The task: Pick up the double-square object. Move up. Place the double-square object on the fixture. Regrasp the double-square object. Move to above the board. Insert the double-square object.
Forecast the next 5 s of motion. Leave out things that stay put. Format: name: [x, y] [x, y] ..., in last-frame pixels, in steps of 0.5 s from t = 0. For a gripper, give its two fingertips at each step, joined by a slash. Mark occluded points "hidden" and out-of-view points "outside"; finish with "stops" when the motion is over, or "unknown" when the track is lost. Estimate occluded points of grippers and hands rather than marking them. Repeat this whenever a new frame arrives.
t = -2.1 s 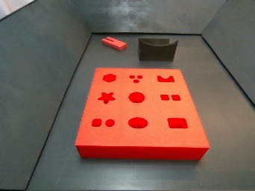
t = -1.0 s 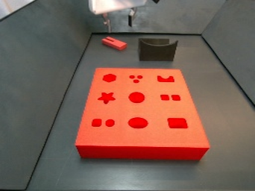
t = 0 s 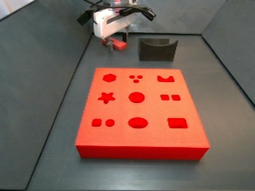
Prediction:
red double-square peg: [114, 43] [115, 43] [116, 43] [118, 40] [117, 25] [116, 10] [120, 2] [130, 4] [143, 7] [156, 7] [163, 2]
gripper: [125, 43]/[112, 51] [122, 44]/[116, 48] [123, 45]/[117, 48] [125, 42]/[119, 45] [124, 29]/[118, 33] [124, 14]/[118, 17] outside/[117, 0] [138, 5]/[127, 7] [152, 10]/[140, 12] [164, 12]/[150, 13] [170, 6]/[157, 7]

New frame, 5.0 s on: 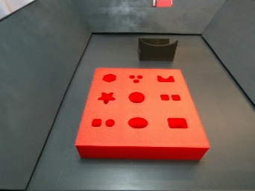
red double-square peg: [163, 2] [161, 4] [160, 7] [158, 29] [158, 40] [158, 45] stops
gripper: [170, 6]/[157, 7] [169, 5]/[156, 6] [168, 9]/[156, 9] [166, 30]/[154, 30] [164, 45]/[154, 45] [171, 46]/[147, 45] [175, 29]/[150, 28] [179, 13]/[152, 12] [183, 2]/outside [182, 2]/outside [181, 2]/outside

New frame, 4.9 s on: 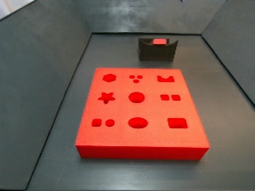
red double-square peg: [158, 46] [158, 46] [158, 46] [158, 46] [158, 46] [158, 46] [158, 46] [158, 46] [162, 31] [167, 15] [171, 0]
gripper: [181, 2]/outside outside outside outside [174, 7]/[147, 5] [170, 25]/[145, 25] [168, 39]/[145, 39] [168, 43]/[145, 43] [165, 37]/[154, 37] [172, 18]/[161, 18] outside

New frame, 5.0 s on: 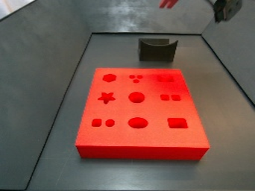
red double-square peg: [171, 0] hidden hidden hidden [127, 0] [125, 0] [140, 2] [155, 20] [168, 45] [169, 60] [168, 74]
gripper: outside outside outside outside outside outside outside [169, 15]/[146, 14] [179, 41]/[158, 41] [187, 60]/[167, 59] [192, 67]/[173, 67]

